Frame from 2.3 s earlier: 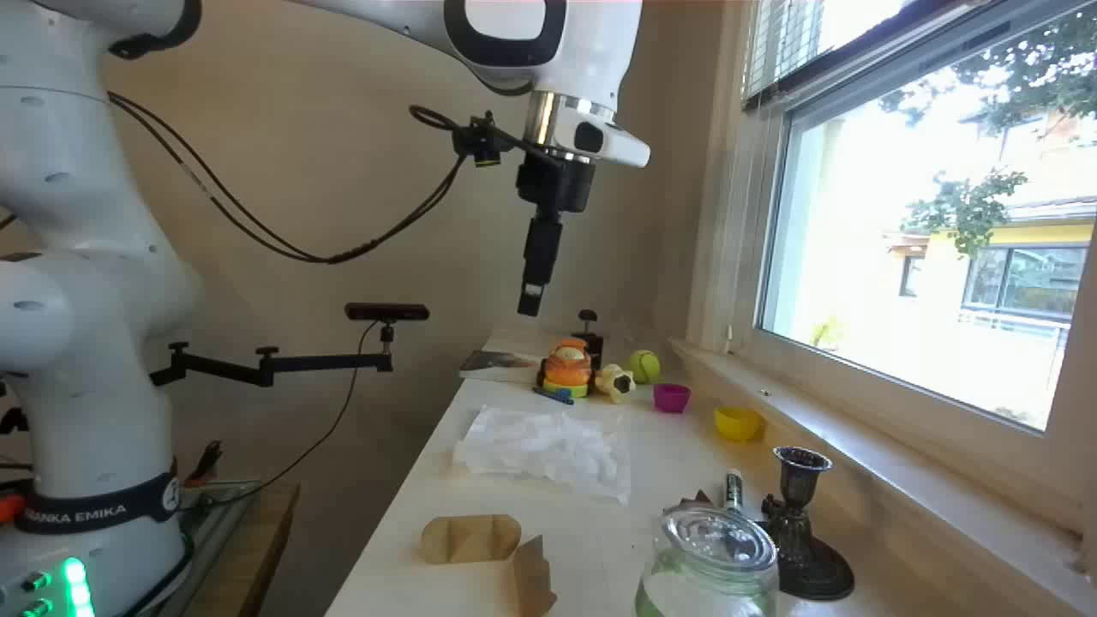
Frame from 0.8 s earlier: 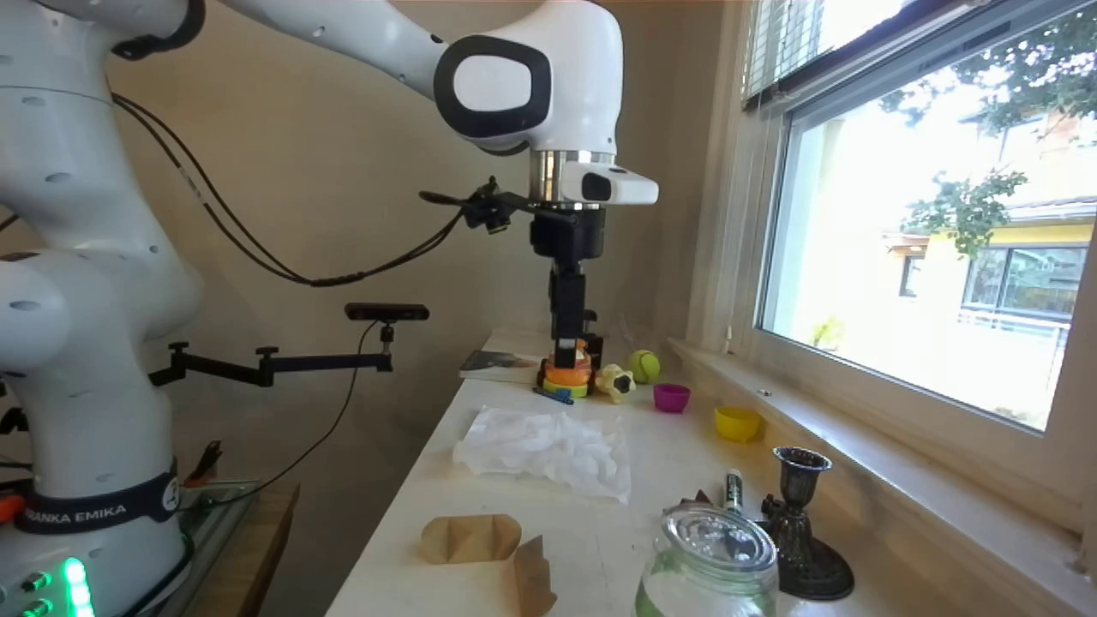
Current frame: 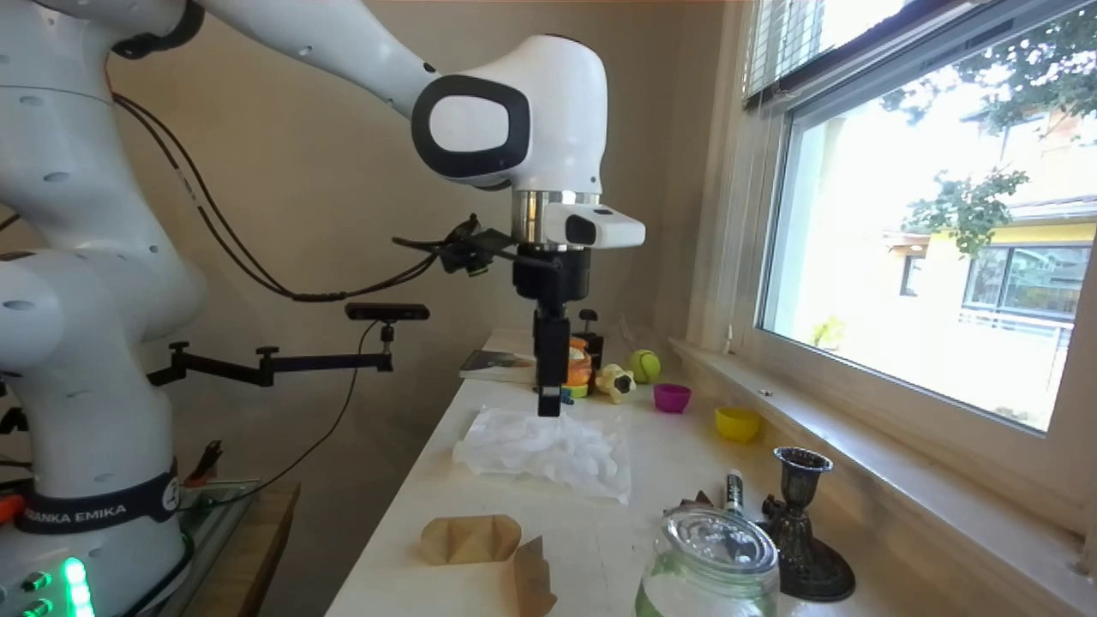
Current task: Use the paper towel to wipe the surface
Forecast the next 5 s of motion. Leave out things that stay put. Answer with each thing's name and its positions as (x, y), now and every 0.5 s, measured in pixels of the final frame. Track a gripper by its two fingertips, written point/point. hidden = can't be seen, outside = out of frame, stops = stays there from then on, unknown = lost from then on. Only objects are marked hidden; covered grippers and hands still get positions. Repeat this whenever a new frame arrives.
gripper: (547, 416)/(544, 384) (481, 500)/(494, 440) (478, 501)/(492, 441) (574, 398)/(561, 370) (608, 372)/(592, 352) (598, 374)/(586, 357) (591, 407)/(578, 388) (565, 475)/(558, 440) (545, 488)/(545, 447) stops

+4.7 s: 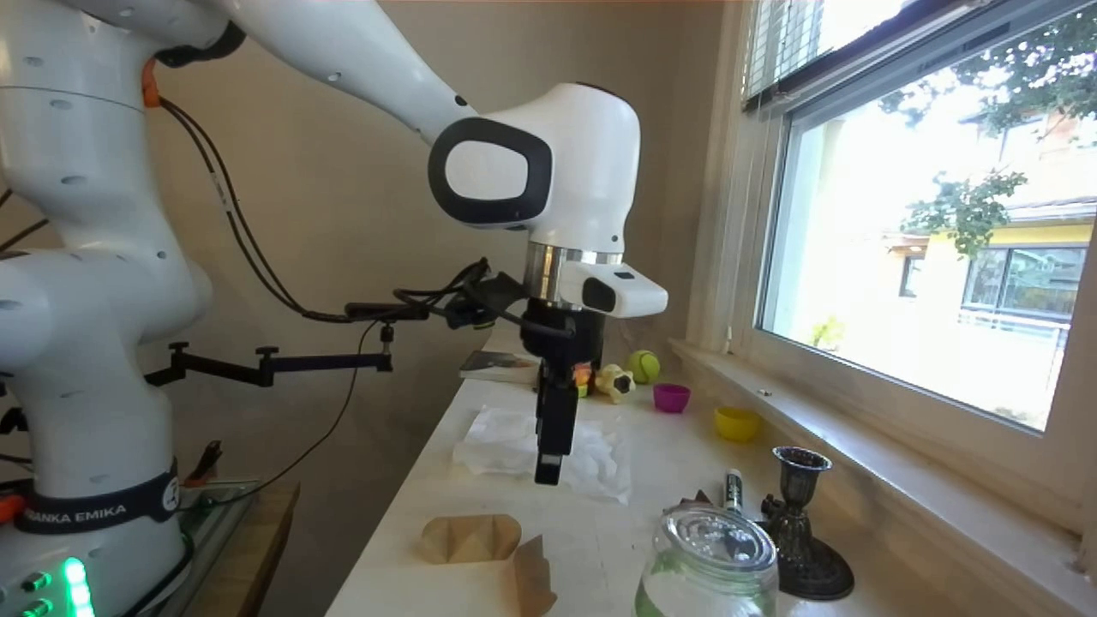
white paper towel: (545, 449) (545, 449) (545, 449) (545, 449) (545, 449) (545, 449) (544, 450) (545, 448) (551, 439) (557, 431) (580, 426)
gripper: (544, 482)/(544, 438) (544, 485)/(540, 440) (544, 486)/(537, 441) (574, 408)/(562, 385) (582, 400)/(568, 377) (584, 403)/(570, 379) (591, 425)/(581, 396) (573, 448)/(567, 416) (572, 444)/(567, 426) (576, 423)/(576, 422) (617, 384)/(617, 383)

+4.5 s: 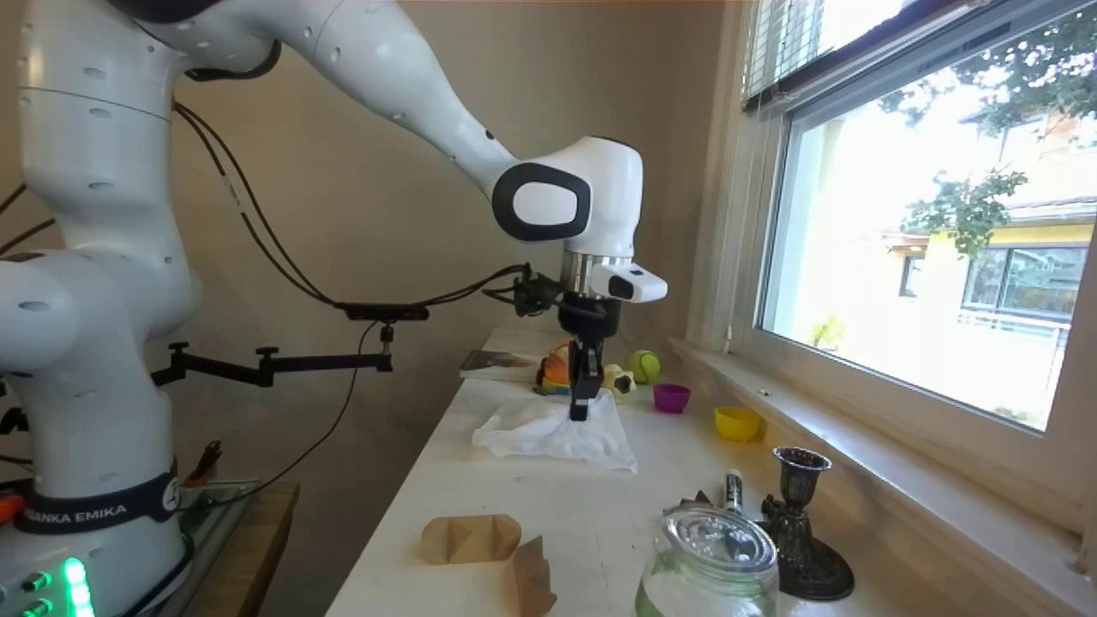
white paper towel: (557, 430) (582, 426) (606, 421) (627, 417) (600, 419) (585, 419) (622, 420) (662, 425) (629, 425) (597, 424) (572, 433)
blue marker: (554, 396) (553, 396) (552, 396) (551, 396) (543, 396) (532, 398) (530, 399) (530, 399) (530, 400) (523, 402) (508, 403)
gripper: (577, 420)/(577, 420) (622, 382)/(622, 382) (664, 382)/(664, 381) (634, 406)/(634, 405) (608, 407)/(608, 406) (583, 397)/(583, 397) (645, 368)/(645, 368) (673, 381)/(673, 380) (634, 406)/(634, 405) (603, 408)/(603, 408) (576, 420)/(576, 420)

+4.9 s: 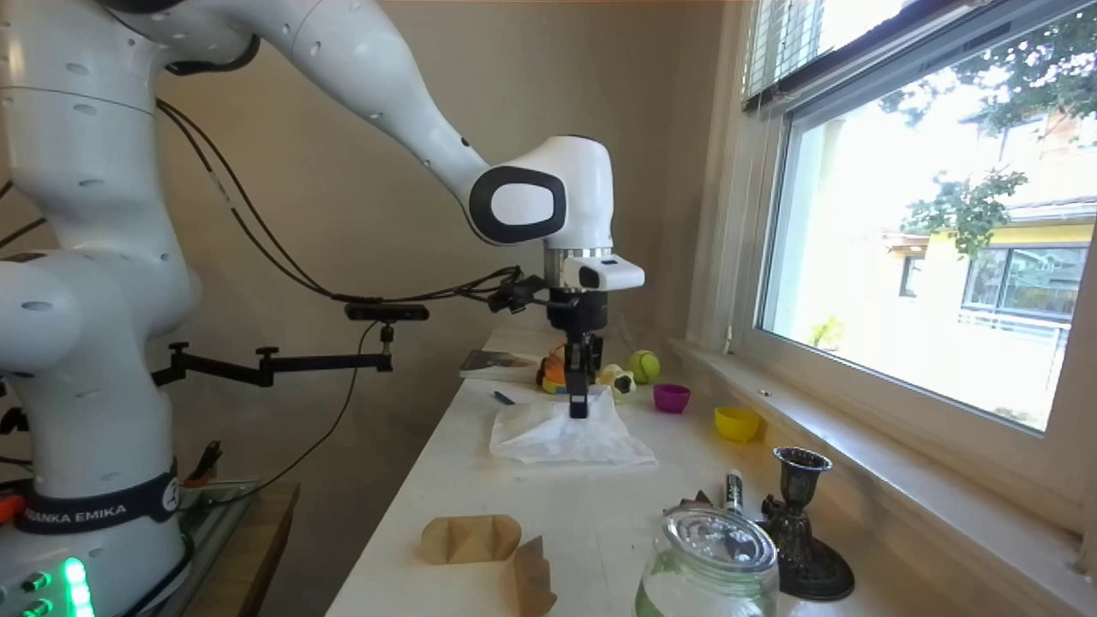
white paper towel: (567, 432) (585, 436) (603, 439) (613, 442) (592, 438) (577, 440) (588, 458) (610, 442) (596, 428) (579, 434) (578, 435)
gripper: (580, 417)/(580, 417) (580, 433)/(580, 432) (616, 443)/(616, 442) (630, 428)/(630, 428) (613, 418)/(613, 418) (594, 425)/(594, 424) (614, 446)/(614, 445) (633, 430)/(633, 430) (613, 418)/(613, 418) (597, 423)/(597, 422) (598, 423)/(599, 417)

